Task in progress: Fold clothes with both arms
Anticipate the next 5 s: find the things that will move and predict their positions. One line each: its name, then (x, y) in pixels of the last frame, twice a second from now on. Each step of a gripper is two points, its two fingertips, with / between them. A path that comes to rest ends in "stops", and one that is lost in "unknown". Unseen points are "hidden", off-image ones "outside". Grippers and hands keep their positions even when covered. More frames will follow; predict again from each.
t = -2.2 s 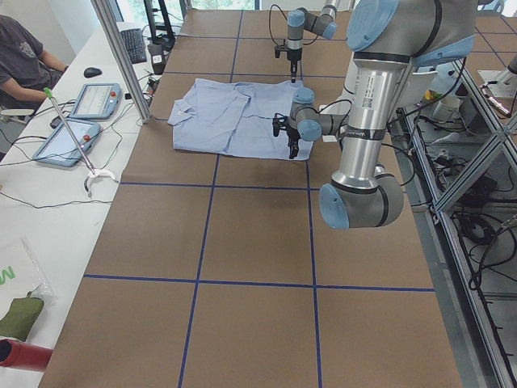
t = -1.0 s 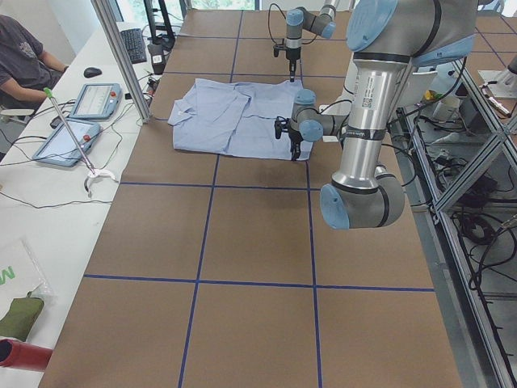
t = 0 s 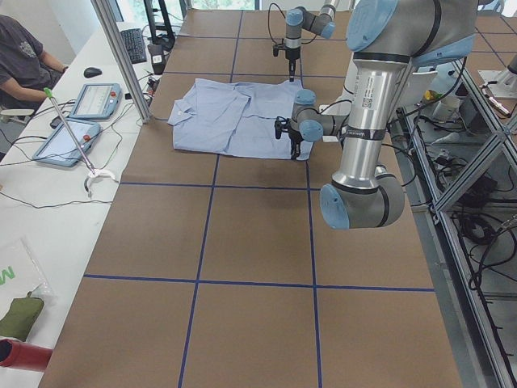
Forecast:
robot's left gripper: (293, 160)/(293, 155) (293, 159)/(293, 155) (293, 161)/(293, 157) (294, 161)/(293, 156) (295, 161)/(294, 156) (295, 161)/(294, 156) (295, 161)/(295, 156) (295, 160)/(295, 157) (295, 156)/(295, 156) (300, 143)/(300, 143) (306, 137)/(306, 136)
robot's right gripper: (292, 82)/(292, 82) (292, 82)/(292, 82) (292, 82)/(292, 82) (292, 82)/(292, 82) (292, 82)/(292, 82) (292, 82)/(292, 82) (291, 81)/(291, 81) (291, 81)/(291, 81) (291, 81)/(291, 81) (291, 78)/(291, 78) (290, 68)/(290, 68)

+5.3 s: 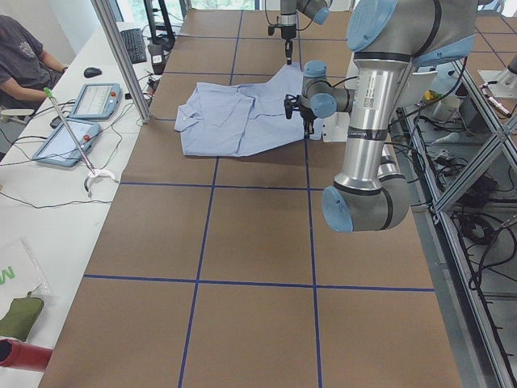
light blue shirt: (247, 116) (247, 116) (247, 116) (255, 114) (265, 113) (269, 113) (268, 114) (265, 114) (260, 114) (255, 115) (249, 114)
robot's left gripper: (306, 138)/(306, 138) (306, 141)/(306, 141) (306, 140)/(306, 140) (310, 133)/(310, 132) (323, 126)/(323, 126) (332, 124)/(332, 124) (331, 122)/(331, 122) (320, 120)/(320, 120) (290, 120)/(290, 120) (264, 124)/(264, 124) (250, 128)/(250, 127)
robot's right gripper: (290, 65)/(290, 65) (289, 64)/(289, 64) (288, 62)/(288, 62) (290, 56)/(290, 56) (301, 49)/(301, 49) (306, 46)/(306, 46) (300, 51)/(300, 51) (289, 54)/(289, 54) (269, 55)/(269, 55) (253, 55)/(253, 55) (241, 56)/(241, 56)

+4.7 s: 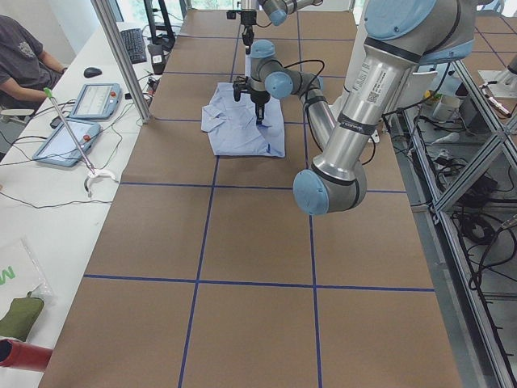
light blue shirt: (253, 115) (248, 114) (244, 114) (243, 115) (241, 116) stops
robot's left gripper: (259, 124)/(259, 124) (246, 128)/(246, 128) (233, 135)/(233, 134) (227, 142)/(227, 142) (226, 145)/(226, 144) (226, 146)/(226, 145) (225, 144)/(225, 143) (222, 145)/(222, 133) (224, 140)/(224, 123) stops
robot's right gripper: (249, 55)/(249, 55) (238, 57)/(238, 57) (233, 60)/(234, 60) (230, 63)/(230, 63) (227, 65)/(227, 65) (226, 67)/(226, 67) (225, 67)/(225, 67) (223, 67)/(227, 65) (238, 67)/(243, 63) (252, 78)/(256, 73) (257, 84)/(261, 78)

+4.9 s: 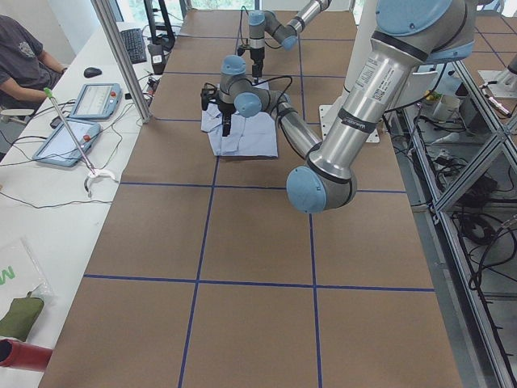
light blue shirt: (241, 119) (241, 119) (241, 119) (241, 118) (244, 116) (261, 110) (273, 104) (283, 98) stops
robot's left gripper: (225, 136)/(225, 120) (225, 136)/(225, 120) (224, 137)/(224, 120) (224, 137)/(224, 121) (224, 137)/(224, 121) (224, 136)/(224, 120) (224, 136)/(224, 120) (224, 136)/(224, 120) (229, 134)/(229, 117) (270, 130)/(267, 113) (297, 132)/(290, 117)
robot's right gripper: (257, 84)/(260, 77) (259, 85)/(262, 79) (261, 85)/(262, 82) (263, 82)/(263, 81) (272, 78)/(272, 77) (295, 74)/(295, 74) (319, 69)/(319, 69) (328, 66)/(328, 66) (322, 65)/(321, 62) (295, 57)/(296, 56) (283, 49)/(284, 49)

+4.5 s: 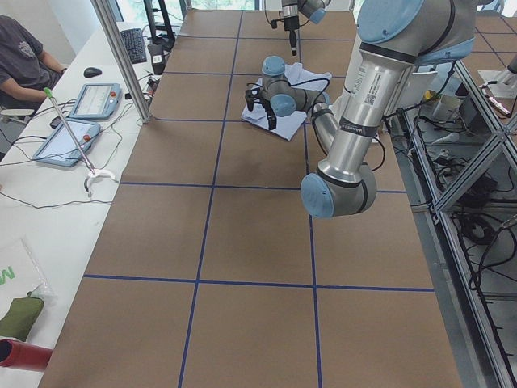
light blue shirt: (284, 99) (284, 99) (284, 99) (284, 99) (284, 99) (283, 99) (283, 100) (282, 101) (280, 101) (268, 104) (255, 108)
robot's left gripper: (271, 129)/(268, 113) (297, 132)/(291, 117) (296, 136)/(289, 123) (295, 139)/(287, 126) (293, 141)/(286, 130) (292, 141)/(287, 132) (291, 139)/(288, 133) (288, 135)/(288, 135) (280, 134)/(280, 134) (253, 124)/(253, 124) (217, 117)/(217, 117)
robot's right gripper: (295, 56)/(295, 55) (283, 49)/(284, 49) (282, 48)/(282, 49) (281, 49)/(281, 49) (280, 49)/(281, 49) (279, 49)/(280, 49) (279, 49)/(280, 49) (279, 49)/(280, 49) (278, 49)/(279, 49) (277, 48)/(278, 48) (274, 46)/(275, 46)

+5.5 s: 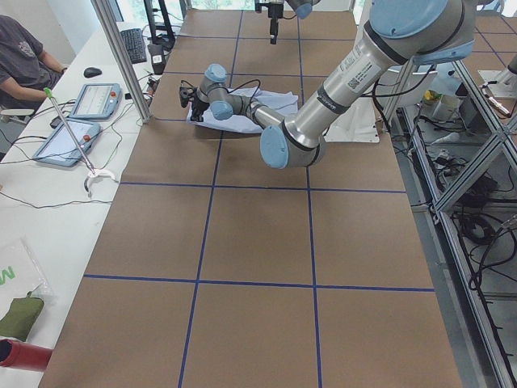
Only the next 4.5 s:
robot's left gripper: (192, 120)/(192, 120) (183, 119)/(183, 119) (182, 119)/(182, 118) (183, 124)/(182, 110) (196, 140)/(194, 122) (203, 154)/(203, 136) stops
robot's right gripper: (273, 45)/(274, 45) (271, 45)/(273, 45) (270, 45)/(271, 45) (267, 48)/(269, 48) (258, 63)/(260, 60) (246, 81)/(247, 72) (234, 104)/(234, 92) (236, 114)/(233, 99) (238, 115)/(234, 100) (239, 117)/(235, 101)

